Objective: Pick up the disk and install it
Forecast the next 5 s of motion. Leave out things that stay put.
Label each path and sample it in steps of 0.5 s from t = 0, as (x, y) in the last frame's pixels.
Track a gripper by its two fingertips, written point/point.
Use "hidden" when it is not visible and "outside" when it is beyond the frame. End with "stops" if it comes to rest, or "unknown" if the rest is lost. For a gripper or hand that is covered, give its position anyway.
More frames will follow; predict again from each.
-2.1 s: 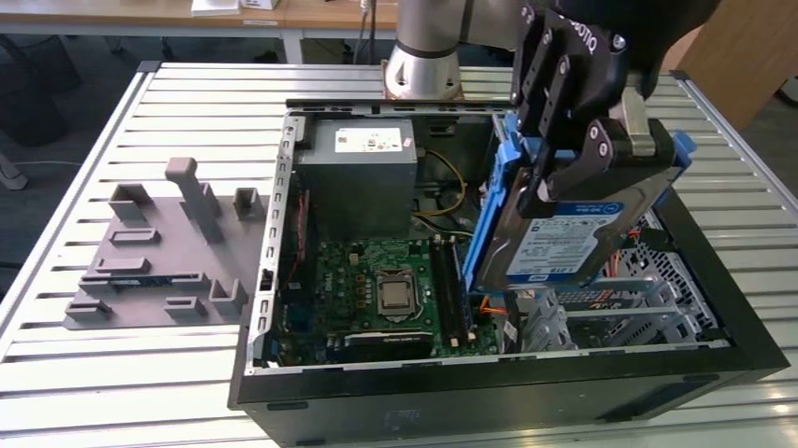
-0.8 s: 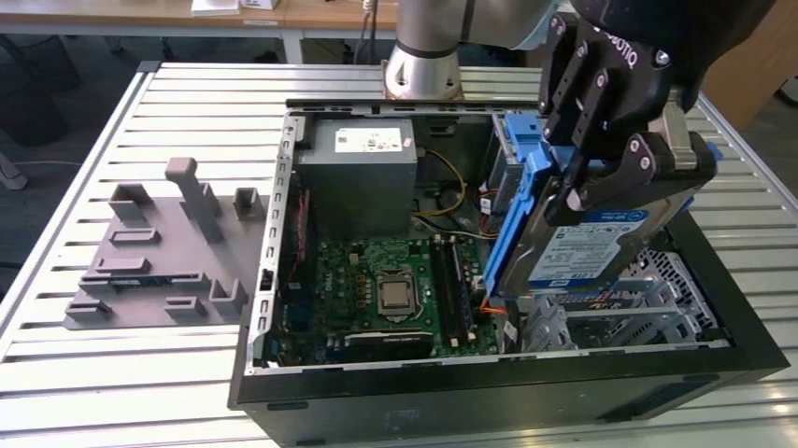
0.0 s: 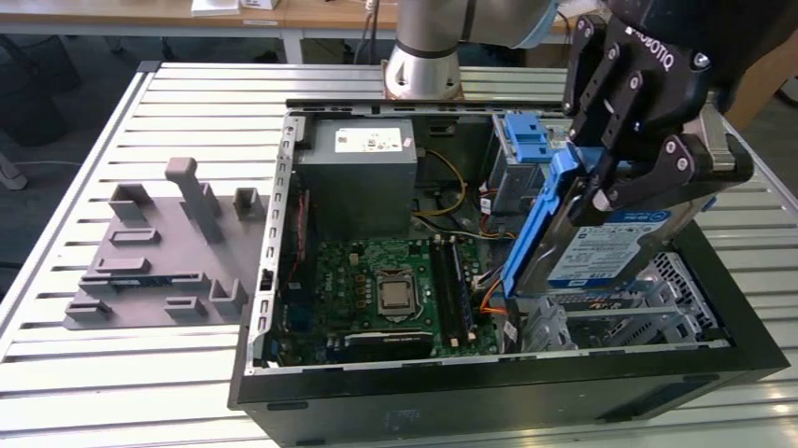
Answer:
hard disk in blue caddy: (605, 223) (613, 223) (622, 223) (631, 224) (640, 224) (645, 225) (650, 226) (656, 227) (661, 228) (667, 230) (666, 233)
gripper: (569, 188)/(582, 217) (581, 188)/(595, 217) (591, 188)/(606, 218) (599, 188)/(614, 218) (609, 189)/(624, 218) (618, 190)/(634, 219) (622, 191)/(638, 220) (625, 193)/(642, 222) (635, 194)/(652, 223) stops

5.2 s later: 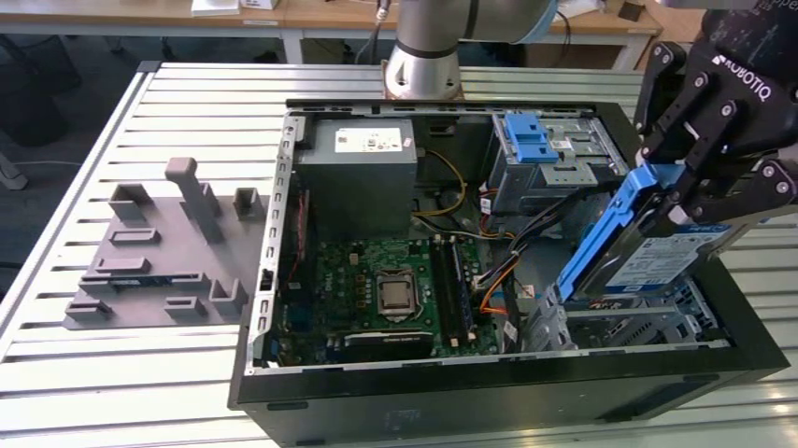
hard disk in blue caddy: (666, 234) (663, 236) (660, 239) (658, 241) (656, 244) (653, 246) (651, 249) (648, 252) (645, 255) (642, 259) (639, 262)
gripper: (637, 200)/(654, 228) (635, 202)/(652, 231) (633, 204)/(650, 233) (632, 207)/(648, 236) (629, 210)/(645, 238) (627, 213)/(643, 241) (625, 215)/(640, 244) (622, 219)/(637, 247) (620, 223)/(635, 250) (617, 226)/(632, 254) (615, 229)/(629, 257)

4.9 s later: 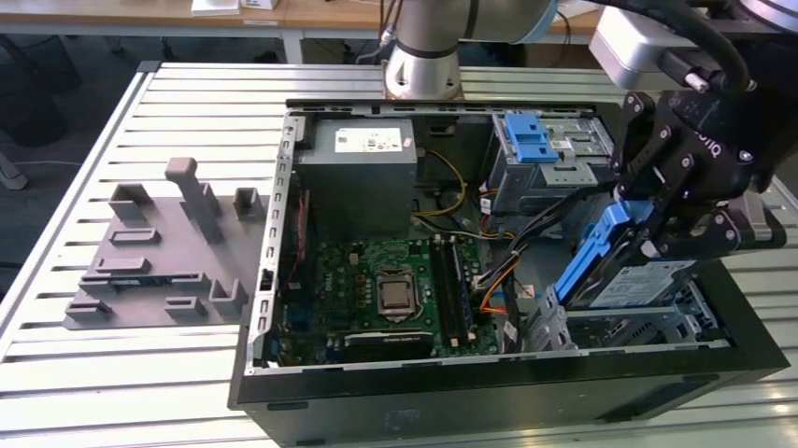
hard disk in blue caddy: (640, 261) (637, 264) (634, 266) (630, 269) (625, 276) (613, 292) (602, 308) (595, 317) stops
gripper: (615, 229)/(630, 257) (613, 232)/(627, 259) (612, 234)/(626, 261) (611, 236)/(624, 264) (607, 241)/(620, 268) (604, 245)/(617, 272) (602, 248)/(614, 276) (597, 245)/(615, 285) (597, 255)/(609, 282) (599, 267)/(603, 275) (599, 273)/(599, 273)

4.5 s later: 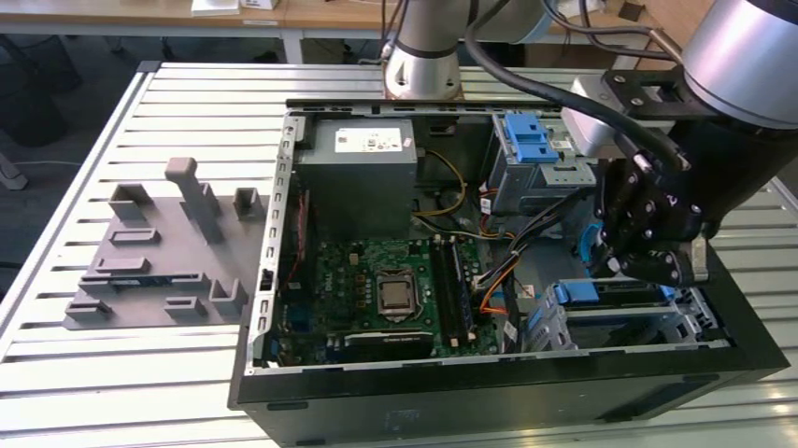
gripper: (599, 267)/(603, 275) (599, 273)/(599, 273) (597, 275)/(597, 276) (595, 277)/(596, 278) (597, 278)/(597, 279) (602, 278)/(602, 279) (610, 278)/(611, 278) (620, 277)/(620, 278) (622, 276)/(622, 277) (625, 271)/(625, 272) (628, 265)/(628, 266)

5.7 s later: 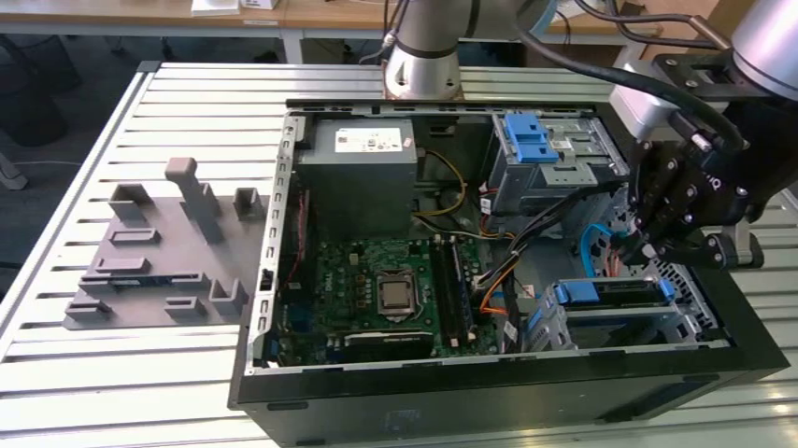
gripper: (632, 259)/(632, 259) (638, 256)/(638, 257) (650, 255)/(650, 255) (655, 253)/(655, 253) (655, 253)/(655, 253) (654, 252)/(655, 253) (655, 249)/(655, 249) (656, 242)/(657, 243) (657, 235)/(657, 235) (655, 233)/(656, 234) (654, 226)/(658, 238)

